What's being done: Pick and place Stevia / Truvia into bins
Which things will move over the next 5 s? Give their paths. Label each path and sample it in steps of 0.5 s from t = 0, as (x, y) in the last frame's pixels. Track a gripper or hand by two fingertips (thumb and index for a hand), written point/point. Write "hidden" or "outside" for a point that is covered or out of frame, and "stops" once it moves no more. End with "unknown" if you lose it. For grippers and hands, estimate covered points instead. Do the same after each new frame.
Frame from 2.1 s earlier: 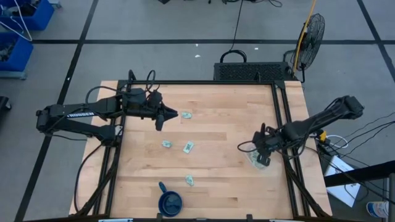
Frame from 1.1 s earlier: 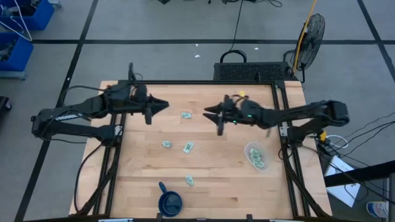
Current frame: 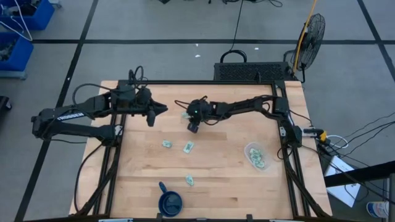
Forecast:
green sweetener packet: (186, 115) (185, 115) (184, 120) (203, 138) hidden hidden hidden hidden hidden hidden hidden
robot's right gripper: (188, 118)/(190, 115) (188, 118)/(190, 115) (191, 126)/(191, 125) (198, 136)/(199, 136) (248, 149)/(248, 149) (270, 156)/(270, 156) (273, 153)/(274, 152) (273, 153)/(273, 152) (272, 152)/(273, 151) (275, 151)/(275, 150) (277, 150)/(278, 149)

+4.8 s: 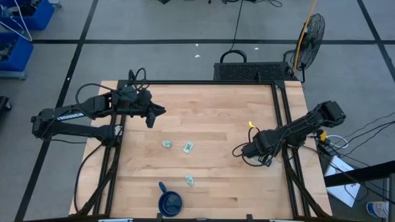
robot's left gripper: (164, 109)/(166, 111) (164, 109)/(166, 111) (164, 109)/(166, 111) (164, 109)/(166, 111) (164, 109)/(166, 111) (165, 106)/(167, 108) (168, 99)/(169, 101) (173, 95)/(174, 98) (182, 107)/(183, 109) (172, 91)/(172, 94) (168, 91)/(168, 93)
robot's right gripper: (278, 148)/(278, 147) (274, 155)/(274, 154) (266, 156)/(267, 156) (261, 157)/(262, 156) (260, 160)/(264, 156) (231, 150)/(235, 147) (208, 128)/(209, 124) (199, 120)/(200, 115) (196, 141)/(196, 136) (190, 147)/(189, 142) (187, 151)/(187, 144)

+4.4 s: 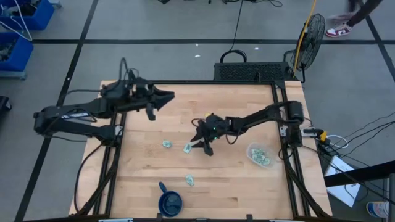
green sweetener packet: (188, 147) (187, 146) (187, 146) (186, 145) (185, 145) (185, 146) hidden hidden hidden hidden (257, 154)
passerby's hand: outside outside outside outside outside outside (148, 17)/(152, 20) (135, 21)/(139, 24) (55, 37)/(60, 40) (44, 43)/(49, 45) (45, 44)/(51, 45)
robot's left gripper: (175, 93)/(175, 96) (168, 90)/(168, 93) (169, 92)/(169, 95) (169, 92)/(169, 94) (167, 85)/(168, 87) stops
robot's right gripper: (191, 146)/(190, 141) (186, 151)/(185, 144) (185, 148)/(186, 142) (183, 147)/(184, 142) (189, 148)/(189, 142) (189, 147)/(190, 144) (197, 143)/(197, 143) (251, 144)/(252, 143) (258, 152)/(259, 150) (227, 148)/(227, 146) (214, 131)/(215, 129)

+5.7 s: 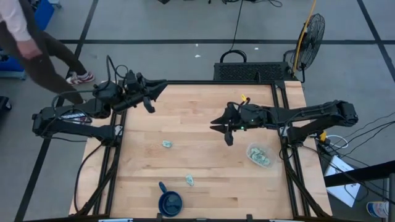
green sweetener packet: (167, 144) (167, 144) (167, 144) (167, 144) hidden hidden hidden (178, 129) (182, 130) (186, 130) (189, 131)
robot's left gripper: (166, 80)/(167, 83) (172, 83)/(173, 85) (174, 115)/(174, 119) (168, 133)/(170, 135) (168, 147)/(169, 150) (169, 143)/(170, 146) (169, 147)/(169, 147) (176, 136)/(176, 136) (181, 129)/(181, 129) (188, 134)/(188, 134) (188, 131)/(188, 131)
robot's right gripper: (210, 127)/(211, 123) (197, 127)/(199, 120) (195, 127)/(197, 120) (198, 127)/(199, 120) (199, 132)/(199, 125) (200, 136)/(201, 129) (200, 136)/(201, 129) (198, 137)/(197, 129) (191, 127)/(189, 119) (191, 137)/(186, 130) (191, 138)/(187, 132)

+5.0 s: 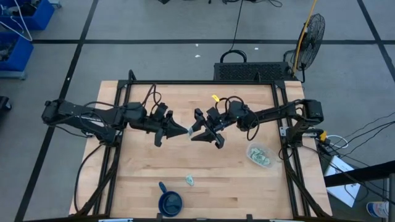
green sweetener packet: (189, 131) (211, 134) (233, 137) (249, 144) (254, 152) (256, 154) (259, 155) (259, 155) (259, 155) hidden hidden
robot's left gripper: (188, 131)/(188, 131) (188, 131)/(187, 132) (188, 129)/(187, 131) (189, 121)/(189, 123) (189, 121)/(189, 122) (189, 121)/(189, 122) (189, 121)/(189, 122) (188, 123)/(188, 124) stops
robot's right gripper: (191, 138)/(187, 132) (188, 137)/(188, 136) (207, 134)/(207, 134) (253, 149)/(253, 149) (246, 156)/(247, 153) (207, 157)/(206, 152) (193, 181)/(187, 171) (191, 186)/(186, 176) (190, 179)/(188, 175) (204, 167)/(204, 167) (256, 152)/(256, 151)

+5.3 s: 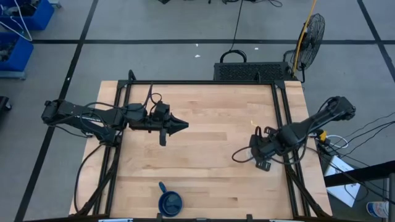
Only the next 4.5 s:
robot's left gripper: (188, 124)/(188, 125) (182, 121)/(182, 122) (153, 106)/(154, 107) (157, 112)/(157, 113) stops
robot's right gripper: (259, 152)/(260, 150) (257, 142)/(258, 138) (247, 140)/(246, 136) (254, 140)/(252, 136) (250, 129)/(250, 126) stops

